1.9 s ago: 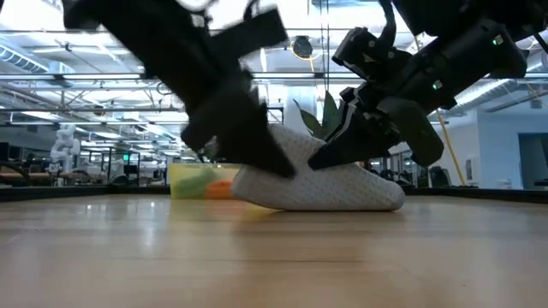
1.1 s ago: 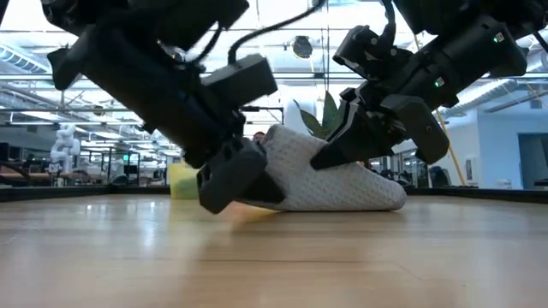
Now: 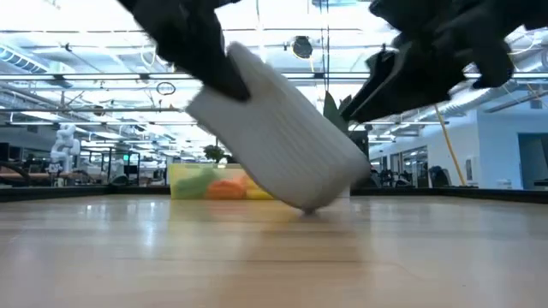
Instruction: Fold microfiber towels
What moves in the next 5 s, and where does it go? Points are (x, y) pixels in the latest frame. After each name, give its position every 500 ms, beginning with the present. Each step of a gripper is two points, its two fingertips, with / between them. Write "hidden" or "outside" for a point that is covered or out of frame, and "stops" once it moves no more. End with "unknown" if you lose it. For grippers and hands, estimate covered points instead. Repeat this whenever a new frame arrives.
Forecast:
white microfiber towel: (277, 134) (218, 99) (211, 117) (217, 132) (224, 148) (224, 155) (222, 161) (220, 165) stops
robot's left gripper: (249, 106)/(249, 106) (210, 78)/(211, 78) (205, 96)/(206, 96) (215, 125)/(216, 125) (226, 133)/(227, 133) (219, 159)/(219, 161) (225, 164)/(226, 168) (210, 150)/(212, 156) (232, 146)/(234, 146) (222, 177)/(223, 177) (241, 149)/(242, 149)
robot's right gripper: (353, 121)/(343, 119) (407, 101)/(392, 109) (411, 84)/(396, 95) (411, 86)/(397, 96) (412, 86)/(397, 97) (415, 86)/(399, 97) (415, 86)/(399, 97) (415, 86)/(399, 97) (416, 91)/(401, 102) stops

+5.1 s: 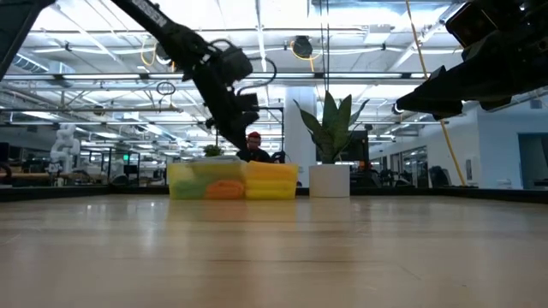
robot's left gripper: (247, 150)/(248, 151) (246, 181)/(246, 181) (233, 150)/(233, 150) (229, 195)/(230, 195) (225, 163)/(225, 163) (212, 182)/(212, 182) (238, 167)/(238, 167) (238, 177)/(238, 177) (221, 171)/(221, 171) (219, 172)/(219, 172) (226, 180)/(227, 180)

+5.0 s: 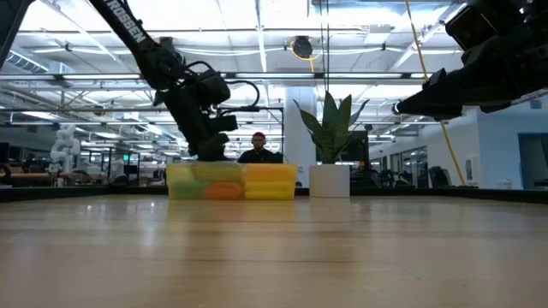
robot's left gripper: (227, 181)/(227, 181) (224, 107)/(224, 107) (175, 101)/(175, 101) (154, 108)/(154, 108) (145, 100)/(145, 100) (139, 111)/(139, 111) (137, 112)/(137, 112) (139, 104)/(139, 104) (132, 88)/(132, 88) (137, 90)/(137, 90) (139, 98)/(138, 98)
robot's right gripper: (416, 96)/(401, 106) (424, 57)/(423, 57) (429, 74)/(429, 74) (443, 67)/(443, 67) (448, 68)/(448, 68) (433, 88)/(433, 88) (425, 92)/(425, 92) (419, 99)/(419, 99) (421, 96)/(421, 96) (420, 102)/(420, 102) (415, 106)/(415, 106)

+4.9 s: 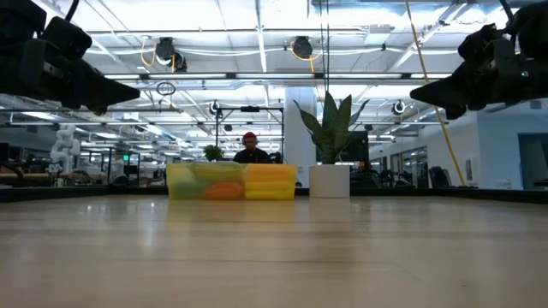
robot's right gripper: (414, 106)/(414, 106) (415, 104)/(415, 104) (426, 89)/(426, 89) (439, 79)/(439, 79) stops

